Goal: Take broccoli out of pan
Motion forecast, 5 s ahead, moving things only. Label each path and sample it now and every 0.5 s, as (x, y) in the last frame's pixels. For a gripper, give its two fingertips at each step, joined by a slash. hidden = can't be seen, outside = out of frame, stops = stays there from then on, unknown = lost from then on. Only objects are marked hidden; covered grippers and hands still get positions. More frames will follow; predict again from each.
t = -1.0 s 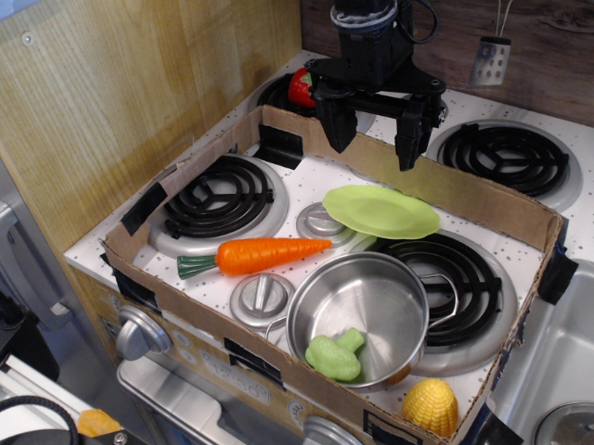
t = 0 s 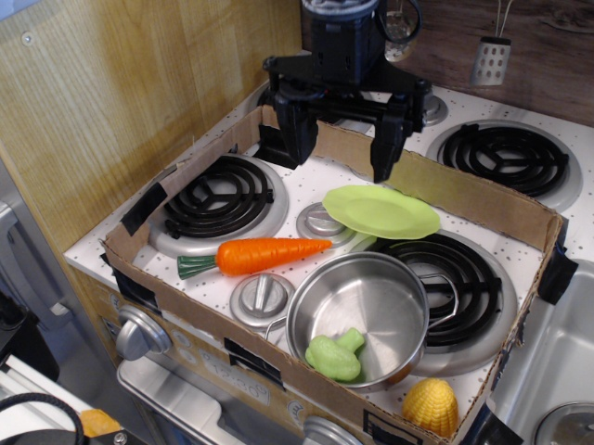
green toy broccoli: (335, 355) (335, 355) (335, 355) (335, 355) (335, 355) (336, 357) (336, 360) (322, 294) (294, 160) (265, 165) (237, 169)
black robot gripper: (300, 164)/(380, 182) (298, 254)/(379, 274) (303, 316)/(376, 343) (309, 329)/(379, 361) (307, 340)/(377, 376) (309, 350)/(371, 379) (311, 360)/(365, 382) (291, 292)/(356, 318) (268, 160)/(327, 185) (247, 165)/(292, 189) (226, 171)/(257, 192)

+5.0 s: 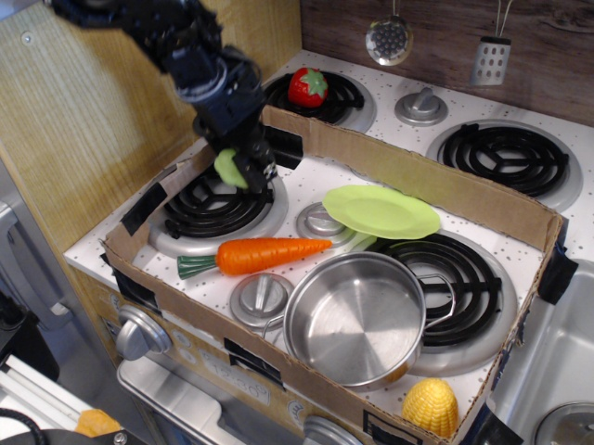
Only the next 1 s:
green toy broccoli: (237, 169) (229, 180) (224, 187)
black robot gripper: (226, 171)/(257, 192) (224, 144)/(259, 175) (237, 113)/(281, 148)

